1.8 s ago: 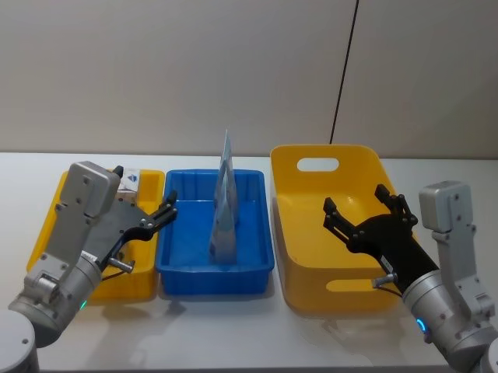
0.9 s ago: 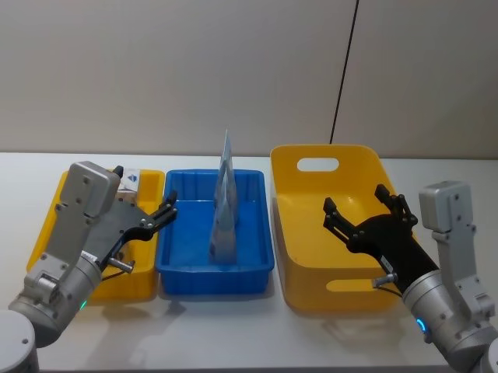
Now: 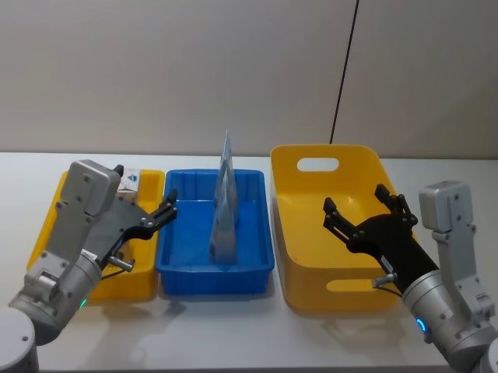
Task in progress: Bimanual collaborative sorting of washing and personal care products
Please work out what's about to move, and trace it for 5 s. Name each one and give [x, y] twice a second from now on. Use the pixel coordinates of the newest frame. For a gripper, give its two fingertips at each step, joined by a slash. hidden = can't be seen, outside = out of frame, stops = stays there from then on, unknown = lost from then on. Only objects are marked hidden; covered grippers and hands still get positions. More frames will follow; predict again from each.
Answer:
robot's left gripper: [121, 168]/[171, 193] [128, 172]/[174, 197] [126, 194]/[170, 216] [113, 202]/[158, 223] [99, 198]/[146, 219] [90, 205]/[139, 221] [91, 211]/[140, 224] [92, 218]/[140, 231] [95, 221]/[142, 236] [96, 219]/[142, 234] [91, 220]/[135, 234]

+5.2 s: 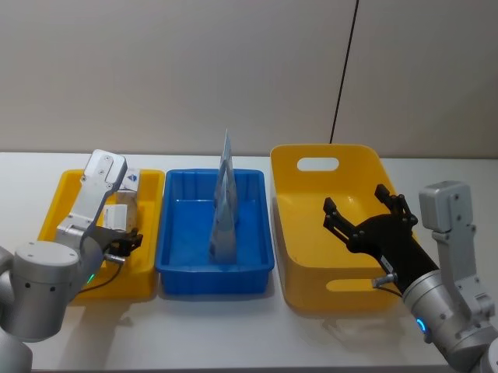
white tissue pack: [116, 232] [114, 231] [114, 230] [112, 224] [109, 211] [125, 177] [151, 148] [180, 131] [212, 130] [236, 142] [254, 159]
robot's left gripper: [94, 221]/[131, 232] [101, 224]/[121, 230] [101, 224]/[120, 230] [97, 218]/[116, 225] [97, 195]/[115, 204] [113, 159]/[130, 171] [140, 128]/[155, 144] [171, 110]/[184, 128] [207, 108]/[217, 128] [228, 120]/[237, 140] [247, 135]/[255, 156]

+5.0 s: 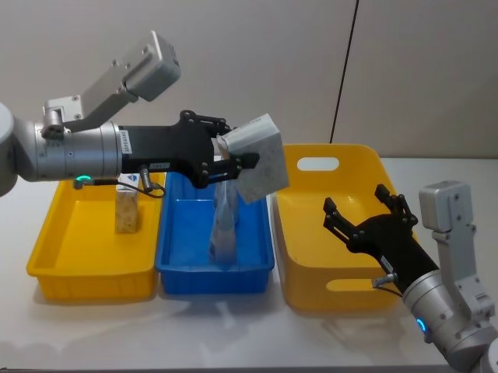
white tissue pack: [254, 159] [267, 171] [271, 175] stops
robot's left gripper: [247, 135]/[255, 156] [261, 147]/[266, 169] [264, 151]/[270, 173] stops
robot's right gripper: [328, 201]/[379, 186] [328, 201]/[379, 186] [328, 201]/[379, 186] [323, 194]/[371, 176] [315, 185]/[359, 159] [316, 189]/[350, 152] [320, 199]/[338, 151] [307, 203]/[315, 151] [295, 206]/[302, 153] [281, 199]/[289, 148] [267, 203]/[274, 153]

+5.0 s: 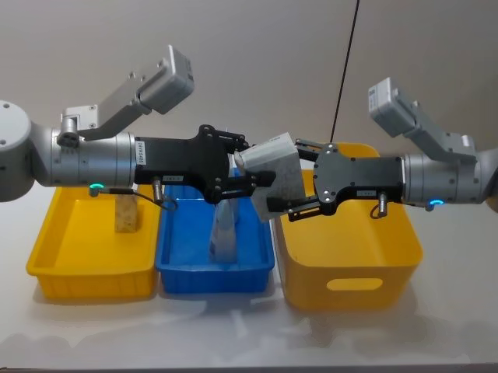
white tissue pack: [272, 177] [272, 178] [271, 180] [271, 180] [271, 178] [279, 171] [296, 161] [314, 154] [331, 159] [348, 164] [347, 193]
robot's left gripper: [266, 153]/[271, 174] [266, 153]/[271, 175] [265, 153]/[271, 175] [266, 152]/[271, 175] [264, 142]/[275, 186] [252, 132]/[269, 184] [232, 118]/[255, 164] [225, 115]/[251, 158] [223, 119]/[249, 160] stops
robot's right gripper: [267, 203]/[274, 153] [261, 198]/[265, 167] [261, 194]/[263, 176] [260, 194]/[262, 176] [258, 193]/[260, 175] [266, 183]/[270, 166] [284, 169]/[291, 154] [300, 159]/[311, 146] [315, 160]/[328, 149] [336, 168]/[351, 160] [339, 177]/[354, 170]

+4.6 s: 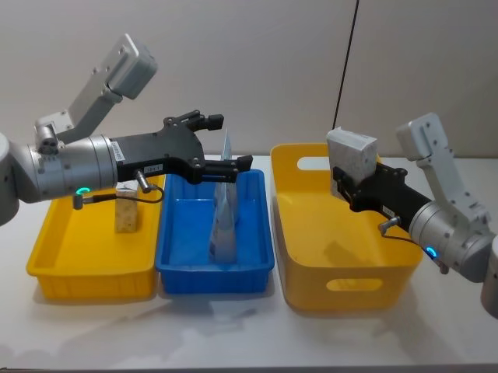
white tissue pack: [352, 166] [346, 199] [340, 233] [343, 247] [350, 249] [355, 255] stops
robot's right gripper: [338, 169]/[353, 162] [338, 179]/[354, 172] [335, 185]/[356, 176] [325, 192]/[365, 174] [324, 193]/[367, 174] [324, 193]/[367, 174] [324, 193]/[367, 174] [324, 193]/[367, 174] [317, 192]/[360, 172] [288, 197]/[327, 171] [257, 214]/[296, 185]

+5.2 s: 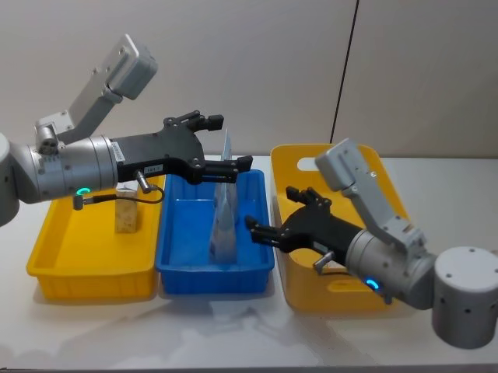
robot's right gripper: [248, 219]/[288, 190] [224, 226]/[265, 198] [209, 229]/[250, 201] [202, 223]/[243, 198] [199, 223]/[240, 197] [194, 224]/[236, 199] [194, 222]/[237, 198] [202, 216]/[229, 202] [211, 212]/[221, 207] [212, 211]/[220, 207] [221, 204]/[229, 200]

